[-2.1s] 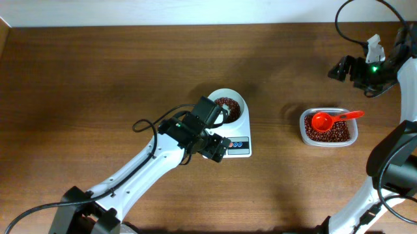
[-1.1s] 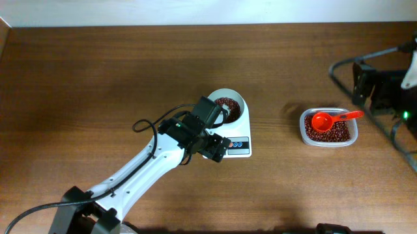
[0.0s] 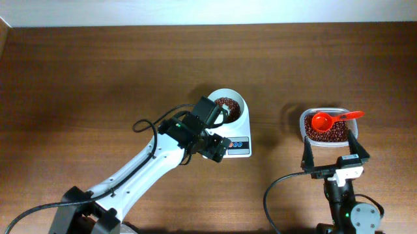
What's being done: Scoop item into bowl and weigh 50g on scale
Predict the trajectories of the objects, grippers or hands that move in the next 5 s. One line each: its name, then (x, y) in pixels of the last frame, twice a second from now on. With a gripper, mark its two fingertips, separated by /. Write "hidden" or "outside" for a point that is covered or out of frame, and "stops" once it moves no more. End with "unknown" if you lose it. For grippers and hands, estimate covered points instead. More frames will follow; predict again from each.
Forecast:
left gripper: (202, 125)/(223, 147) (202, 125)/(223, 147) (202, 125)/(223, 147) (202, 125)/(223, 147) (200, 124)/(225, 146) (187, 127)/(220, 145) (174, 131)/(213, 145) (184, 129)/(224, 142) (167, 118)/(216, 123) (127, 150)/(172, 156) (81, 192)/(120, 201)
right gripper: (306, 136)/(349, 130) (295, 144)/(334, 136) stops

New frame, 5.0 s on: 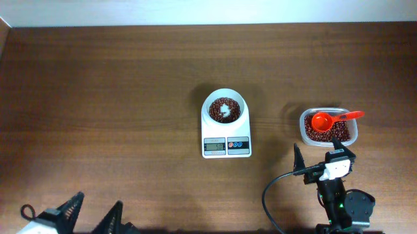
left gripper: (81, 192)/(120, 201) (102, 179)/(138, 189) (162, 144)/(192, 161) (166, 147)/(197, 163) (167, 149)/(197, 163) (150, 146)/(181, 152) (125, 144)/(158, 142) (113, 144)/(147, 138) stops

